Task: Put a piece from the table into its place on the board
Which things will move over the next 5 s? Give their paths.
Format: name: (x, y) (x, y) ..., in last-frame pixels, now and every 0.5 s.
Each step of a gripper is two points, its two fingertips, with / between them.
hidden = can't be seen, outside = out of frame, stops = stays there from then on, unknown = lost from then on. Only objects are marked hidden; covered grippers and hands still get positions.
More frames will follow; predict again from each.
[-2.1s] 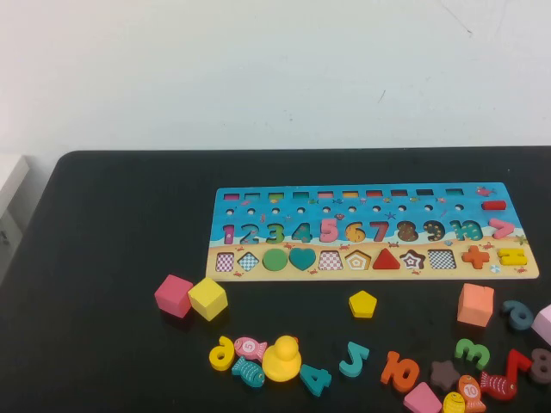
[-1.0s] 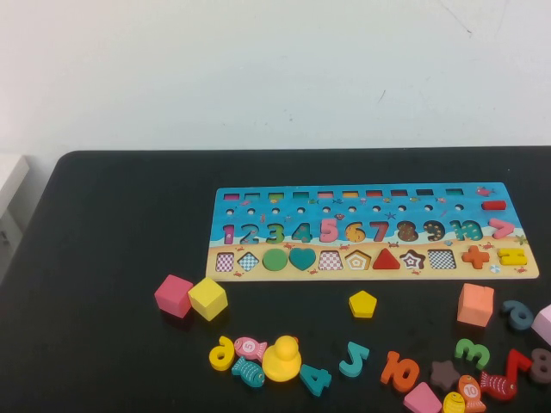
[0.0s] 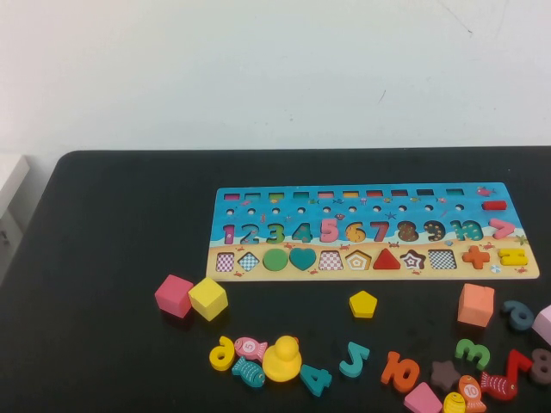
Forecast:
yellow pentagon piece: (362, 305) (362, 305) (362, 305) (362, 305) (362, 305) (362, 305) (362, 305) (363, 305) (365, 302) (367, 295) (363, 248)
robot's right gripper: outside outside outside (536, 323)/(538, 323) (383, 311)/(394, 308) (351, 302)/(384, 297) (340, 295)/(372, 291) (347, 308)/(379, 303) (347, 305)/(377, 299) (352, 295)/(379, 288) (347, 239)/(373, 230)

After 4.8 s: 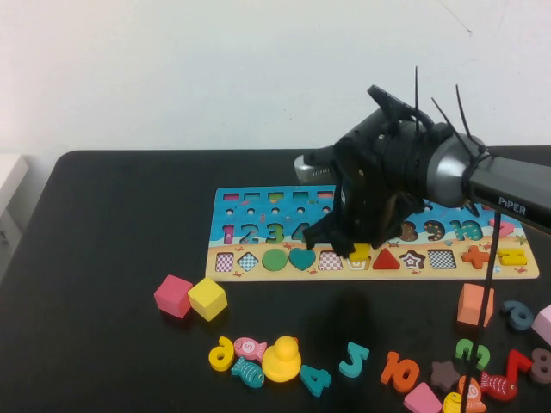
yellow pentagon piece: (359, 249) (369, 246) (362, 257) (362, 258) (361, 259) (361, 260) (363, 261) (368, 263) stops
robot's right gripper: (344, 251)/(371, 242) (354, 247)/(380, 240) (348, 257)/(374, 253) (347, 262)/(372, 256) (350, 263)/(374, 255) (350, 263)/(374, 255) (346, 265)/(377, 256) (356, 230)/(390, 220) (368, 266)/(370, 265) (364, 259)/(365, 259) (356, 98)/(358, 97)

